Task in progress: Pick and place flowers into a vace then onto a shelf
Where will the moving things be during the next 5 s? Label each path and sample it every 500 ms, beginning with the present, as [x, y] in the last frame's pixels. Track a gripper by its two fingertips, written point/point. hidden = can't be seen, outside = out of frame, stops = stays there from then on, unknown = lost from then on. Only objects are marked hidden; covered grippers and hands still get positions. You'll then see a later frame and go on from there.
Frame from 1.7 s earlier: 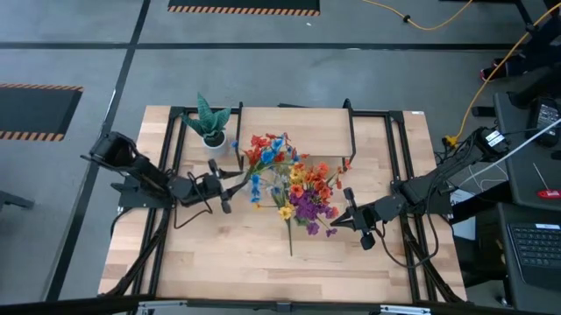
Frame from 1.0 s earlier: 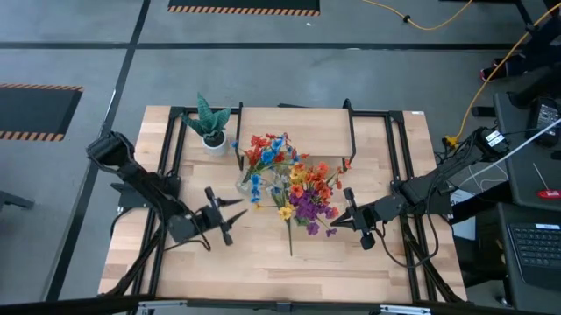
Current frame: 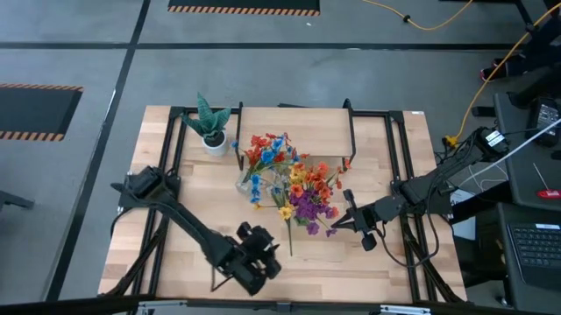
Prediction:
white flower bunch: [283, 197] [283, 197] [283, 197] [283, 197] [283, 197] [281, 196] [276, 200] [264, 211] [248, 225] [241, 230] [242, 229]
robot's left gripper: [274, 239]/[279, 245] [285, 237]/[290, 242] [291, 234]/[295, 239] [291, 231]/[295, 235] [286, 230]/[290, 235] [276, 232]/[280, 236] [264, 235]/[267, 239] [250, 247]/[250, 248] [222, 275]/[224, 276] [216, 269]/[223, 274] [219, 262]/[228, 268]

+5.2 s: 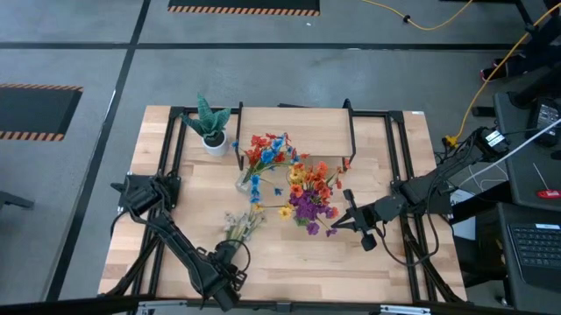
white flower bunch: [242, 229] [241, 229] [240, 227] [237, 223] [226, 211] [220, 192] [231, 178] [245, 164] [245, 151] [232, 157] [263, 176]
robot's left gripper: [221, 261]/[230, 266] [225, 256]/[232, 261] [224, 262]/[226, 262] [225, 251]/[226, 252] [207, 252]/[208, 252] [200, 219]/[200, 220] [210, 210]/[211, 211] [224, 190]/[225, 190] [226, 174]/[227, 174] [226, 184]/[226, 185] [252, 206]/[252, 206]
robot's right gripper: [332, 228]/[332, 227] [332, 228]/[331, 227] [331, 228]/[331, 227] [331, 228]/[331, 227] [331, 228]/[331, 227] [331, 228]/[331, 227] [331, 228]/[331, 227] [331, 228]/[331, 227] [331, 228]/[331, 227] [330, 227]/[330, 227] [325, 216]/[325, 215]

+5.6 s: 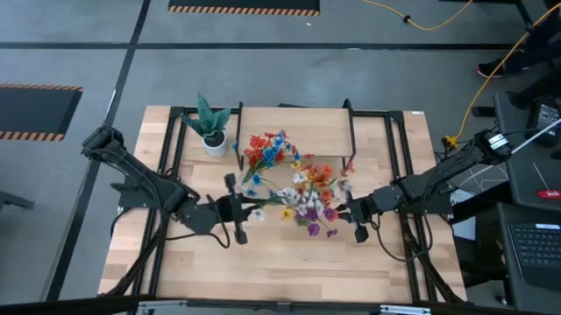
white flower bunch: [299, 198] [263, 179] [237, 162] [248, 158] [248, 157] [250, 157] [254, 158] [259, 158] stops
robot's left gripper: [265, 202]/[265, 202] [242, 184]/[242, 185] [234, 173]/[234, 174] [243, 171]/[243, 172] [243, 169]/[243, 170] [246, 172]/[246, 172] [248, 174]/[248, 175] [248, 174]/[249, 178] [247, 178]/[249, 185] [240, 175]/[243, 184] [227, 184]/[229, 190]

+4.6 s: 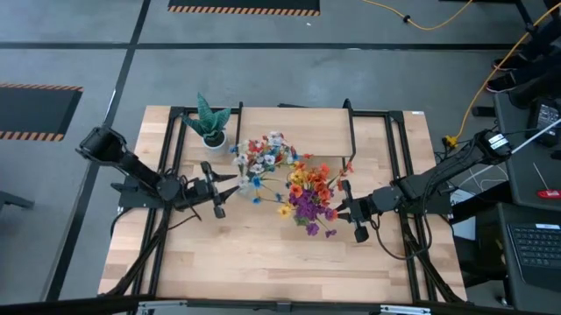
green vase with purple, orange and yellow flowers: [309, 198] [309, 198] [309, 198] [309, 198] [309, 198] [309, 198] [309, 198] [309, 198] [309, 198] [311, 199] [320, 201]
robot's left gripper: [238, 177]/[241, 186] [226, 190]/[228, 195] [227, 200]/[227, 200] [234, 210]/[234, 210] [233, 207]/[233, 208] [234, 202]/[234, 202] stops
robot's right gripper: [326, 216]/[326, 216] [326, 216]/[325, 216] [331, 219]/[330, 218] [334, 227]/[334, 227] [337, 221]/[336, 221] [335, 227]/[332, 220] [322, 225]/[320, 208] [307, 221]/[306, 206] [298, 222]/[298, 206] [298, 215]/[299, 206] [305, 211]/[306, 204]

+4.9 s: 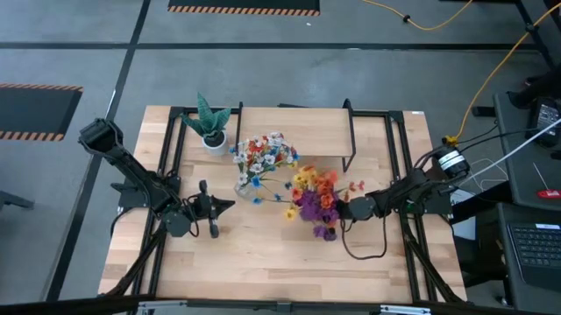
green vase with purple, orange and yellow flowers: [316, 200] [337, 201] [354, 199] [360, 194] [365, 171] [363, 132] [357, 105] [355, 99] stops
robot's right gripper: [302, 212]/[303, 206] [318, 215]/[318, 208] [329, 216]/[328, 208] [333, 212]/[332, 204] [336, 194]/[336, 186] [335, 149]/[337, 143] [337, 124]/[341, 119] [331, 114]/[336, 109] stops

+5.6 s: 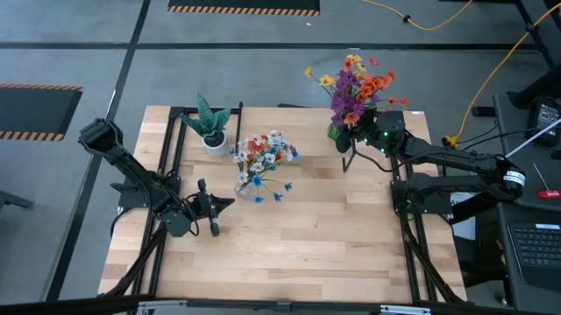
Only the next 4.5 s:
robot's right gripper: [332, 117]/[339, 111] [332, 119]/[341, 110] [335, 120]/[344, 111] [340, 122]/[349, 113] [347, 139]/[352, 128] [344, 175]/[344, 160] [337, 187]/[338, 172] [334, 198]/[334, 187] [321, 202]/[321, 201] [316, 205]/[316, 205]

